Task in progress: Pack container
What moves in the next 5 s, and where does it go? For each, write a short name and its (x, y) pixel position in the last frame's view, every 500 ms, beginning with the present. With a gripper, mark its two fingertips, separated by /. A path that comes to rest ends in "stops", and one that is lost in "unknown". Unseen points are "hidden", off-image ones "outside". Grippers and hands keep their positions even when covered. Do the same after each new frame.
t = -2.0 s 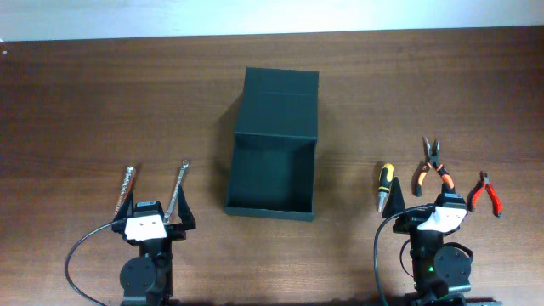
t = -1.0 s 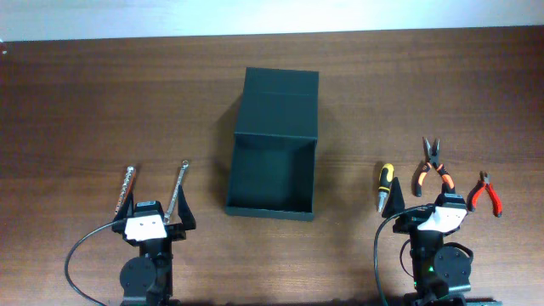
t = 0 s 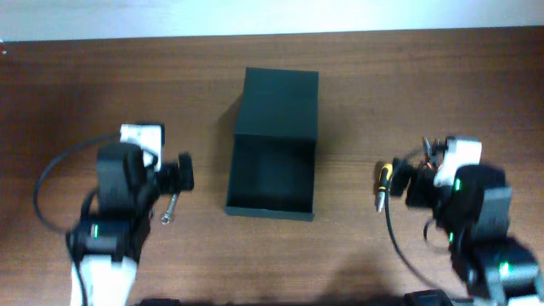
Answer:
yellow and black screwdriver: (385, 186) (385, 186) (385, 186) (385, 186) (385, 186) (386, 183) (371, 179) (293, 170) (277, 183) stops
robot's left gripper: (137, 157)/(186, 156) (150, 155)/(195, 155) (150, 155)/(195, 155) (150, 156)/(195, 156) (150, 156)/(195, 156) (150, 156)/(195, 156) (140, 157)/(185, 155) (120, 158)/(167, 151) stops
robot's right gripper: (396, 161)/(444, 166) (374, 166)/(417, 169) (360, 178)/(398, 184) (360, 189)/(396, 196) (365, 188)/(399, 194) (380, 190)/(386, 192) (382, 158)/(385, 158) (287, 169)/(288, 166) (279, 196)/(284, 179) (310, 122)/(348, 93) (432, 140)/(476, 157)

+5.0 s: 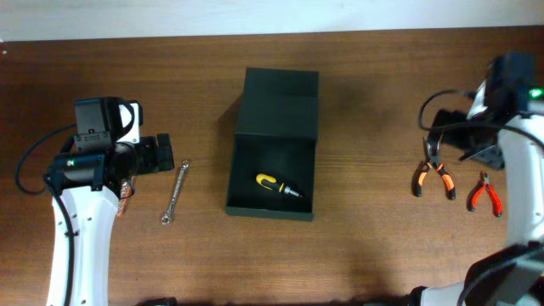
yellow and black screwdriver: (277, 185) (277, 185) (277, 185) (277, 185) (277, 185) (277, 185) (277, 187) (275, 194) (275, 204) stops
orange and black needle-nose pliers: (434, 169) (434, 169) (436, 168) (435, 168) (420, 155) (352, 128) (273, 159) (277, 171) stops
robot's right gripper: (432, 140)/(476, 157) (413, 156)/(451, 172) (408, 164)/(438, 177) (422, 168)/(423, 169) (417, 156)/(418, 156) (335, 125)/(335, 125) (275, 163)/(275, 163) (275, 184)/(287, 167) (459, 110)/(501, 117) (485, 169)/(518, 190) (462, 183)/(491, 202)

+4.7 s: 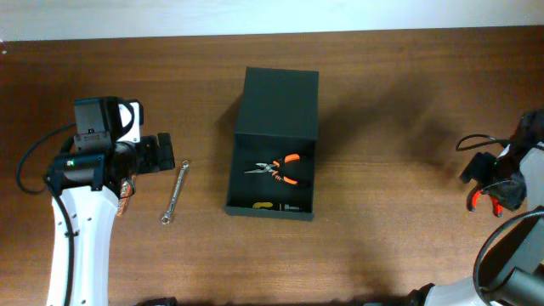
small red cutting pliers: (485, 195) (485, 195) (485, 195) (482, 188) (467, 184) (423, 152) (340, 136) (290, 164) (290, 171) stops
robot's left gripper: (122, 156)/(169, 149) (122, 156)/(169, 149) (122, 156)/(169, 149) (122, 156)/(169, 149) (122, 156)/(169, 149) (123, 156)/(169, 149) (122, 156)/(169, 149) (123, 157)/(169, 150) (123, 159)/(170, 156) (148, 177)/(188, 180) (160, 183)/(196, 189)
robot's right gripper: (468, 181)/(498, 201) (456, 186)/(484, 204) (456, 180)/(483, 198) (460, 179)/(475, 190) (465, 184)/(466, 184) (421, 135)/(421, 135) (297, 141)/(297, 140) (289, 171)/(290, 170) (278, 163)/(304, 136) (418, 83)/(467, 84) (422, 96)/(469, 100)

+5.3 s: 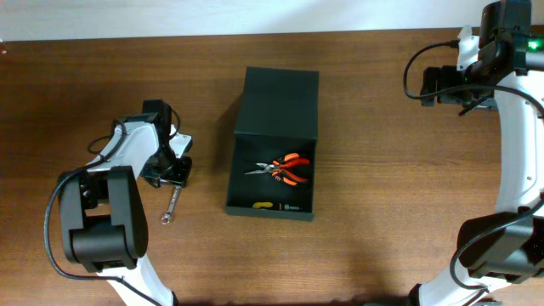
silver wrench: (175, 192) (173, 183) (202, 158) (263, 148) (270, 168) (268, 178) stops
robot's left gripper: (167, 183)/(186, 186) (177, 184)/(178, 184) (194, 122)/(195, 123) (289, 140)/(290, 141) (279, 160)/(285, 170) (230, 108)/(259, 142) (73, 138)/(122, 142) (104, 178)/(145, 181) (118, 193)/(155, 196) (124, 196)/(143, 197) (131, 196)/(134, 196)
robot's right gripper: (422, 96)/(469, 100) (422, 96)/(469, 100) (432, 97)/(478, 103) (456, 99)/(503, 111) (456, 102)/(502, 114) (455, 103)/(502, 114) (455, 103)/(502, 114) (455, 104)/(502, 114) (455, 105)/(501, 116) stops

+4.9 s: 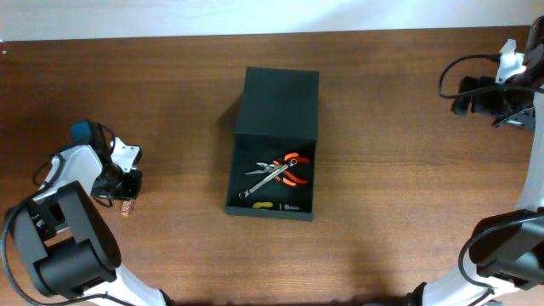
orange socket rail: (130, 190) (141, 158) (270, 144) (273, 173) (265, 190) stops
dark green box with hinged lid: (274, 144) (274, 144) (274, 144) (274, 144) (274, 144) (274, 144) (274, 144) (274, 143) (275, 134) (275, 123) (272, 129)
robot's left gripper: (131, 196)/(134, 196) (142, 162)/(146, 163) (268, 141)/(269, 145) (271, 172)/(272, 175) (261, 140)/(270, 156) (211, 108)/(211, 108) (227, 123)/(227, 123) (235, 112)/(235, 112) (248, 109)/(248, 109) (242, 83)/(242, 83) (228, 90)/(228, 90)
robot's right gripper: (454, 108)/(500, 119) (454, 109)/(500, 120) (454, 109)/(500, 120) (453, 110)/(500, 121) (447, 107)/(468, 113) (352, 117)/(352, 117) (330, 125)/(330, 125) (325, 127)/(325, 127) (315, 117)/(315, 117) (318, 93)/(318, 93) (310, 102)/(310, 102)

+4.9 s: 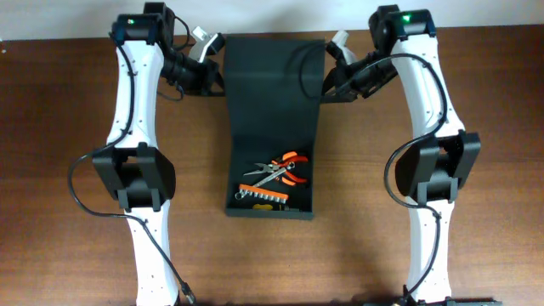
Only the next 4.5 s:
dark green box with hinged lid: (273, 128) (269, 134) (269, 164) (269, 176) stops
robot's left gripper: (232, 91)/(232, 91) (225, 78)/(225, 78) (224, 75)/(224, 75) (154, 109)/(154, 109) (155, 116)/(155, 116) (157, 114)/(158, 114) (171, 151)/(175, 152) (143, 189)/(193, 203) (114, 192)/(169, 195) (110, 193)/(165, 195)
robot's right gripper: (314, 100)/(314, 100) (317, 92)/(318, 92) (332, 91)/(335, 90) (316, 128)/(319, 127) (281, 182)/(283, 180) (296, 169)/(299, 167) (390, 119)/(399, 117) (390, 199)/(419, 196) (385, 200)/(431, 199) (382, 200)/(427, 199)

